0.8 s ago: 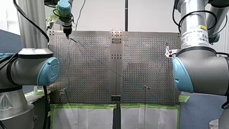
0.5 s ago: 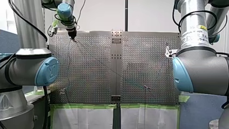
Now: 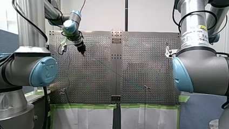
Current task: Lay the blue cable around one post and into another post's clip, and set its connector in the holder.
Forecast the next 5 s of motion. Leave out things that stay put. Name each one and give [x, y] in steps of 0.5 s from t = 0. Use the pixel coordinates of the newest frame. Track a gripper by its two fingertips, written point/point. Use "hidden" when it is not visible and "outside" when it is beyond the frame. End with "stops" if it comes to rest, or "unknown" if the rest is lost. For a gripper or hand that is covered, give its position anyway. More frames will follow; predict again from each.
left gripper: [84, 56]/[84, 56] [86, 72]/[87, 72] [86, 84]/[86, 84] [86, 92]/[86, 91] [88, 91]/[88, 90] [90, 87]/[91, 85] [92, 81]/[92, 78] [92, 75]/[92, 70] [92, 73]/[91, 67] [91, 71]/[90, 64] [91, 71]/[89, 64]

